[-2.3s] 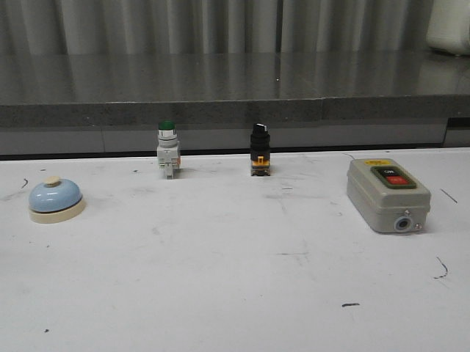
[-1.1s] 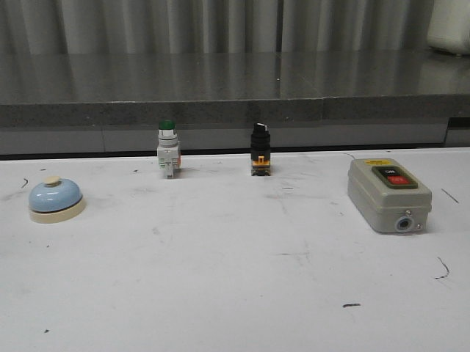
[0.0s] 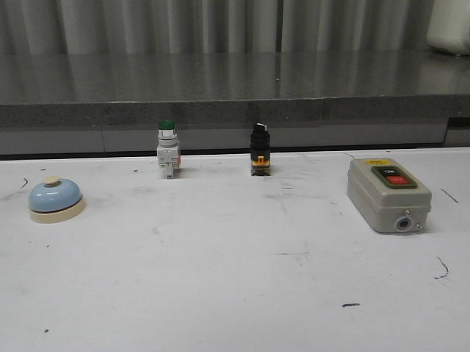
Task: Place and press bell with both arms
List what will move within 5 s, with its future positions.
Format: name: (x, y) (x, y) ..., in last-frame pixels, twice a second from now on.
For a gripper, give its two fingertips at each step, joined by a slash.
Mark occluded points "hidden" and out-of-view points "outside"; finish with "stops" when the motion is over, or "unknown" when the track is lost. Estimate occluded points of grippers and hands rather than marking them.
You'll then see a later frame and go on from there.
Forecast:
blue bell with cream base: (57, 201) (57, 201) (57, 201) (57, 201) (57, 201) (57, 201) (66, 191) (144, 201) (210, 213) (224, 227) (225, 236)
robot's left gripper: outside outside outside outside/(49, 127) (40, 179)/(83, 191) (46, 204)/(83, 216) (53, 194)/(86, 201) (136, 185)/(169, 196) (205, 212)/(240, 232) (216, 224)/(252, 246) (211, 178)/(253, 197)

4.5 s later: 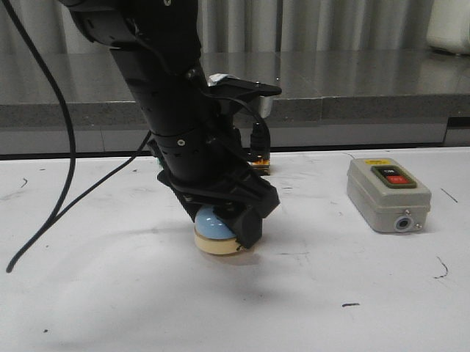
robot's left gripper: (216, 224)/(252, 246) (212, 179)/(253, 199) (42, 44)/(92, 47) outside stops
robot's right gripper: outside outside outside outside outside outside outside (273, 18)/(273, 18) (214, 166)/(214, 166) (218, 137)/(218, 137) outside

